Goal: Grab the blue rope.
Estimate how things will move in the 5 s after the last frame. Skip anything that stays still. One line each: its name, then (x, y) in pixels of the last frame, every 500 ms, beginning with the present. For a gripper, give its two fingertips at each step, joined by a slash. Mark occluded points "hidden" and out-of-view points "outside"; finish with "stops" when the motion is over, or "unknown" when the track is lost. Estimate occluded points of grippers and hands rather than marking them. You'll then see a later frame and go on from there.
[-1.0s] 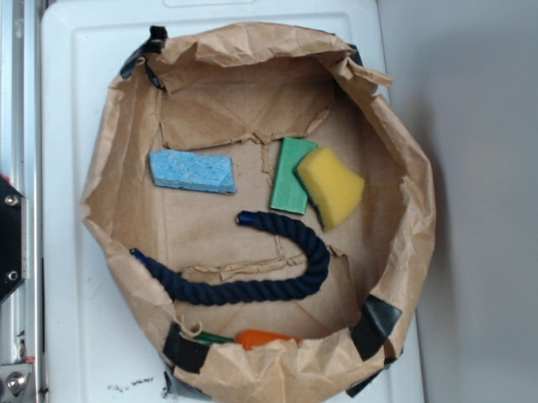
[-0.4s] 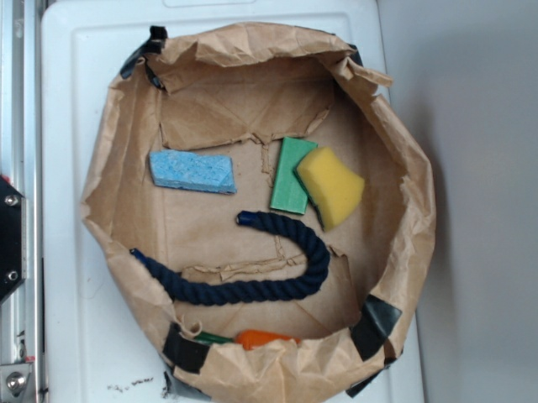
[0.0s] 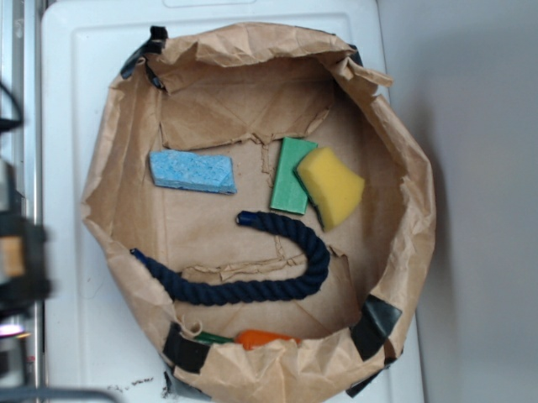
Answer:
black robot gripper: outside (141, 311)/(189, 298) (230, 290)/(272, 269) (226, 242)/(267, 217) (258, 204)/(296, 179) (253, 243)/(290, 219) (249, 281)/(284, 259) (244, 320)/(279, 299) (244, 319)/(274, 302) (244, 298)/(265, 285) (243, 294)/(264, 281)

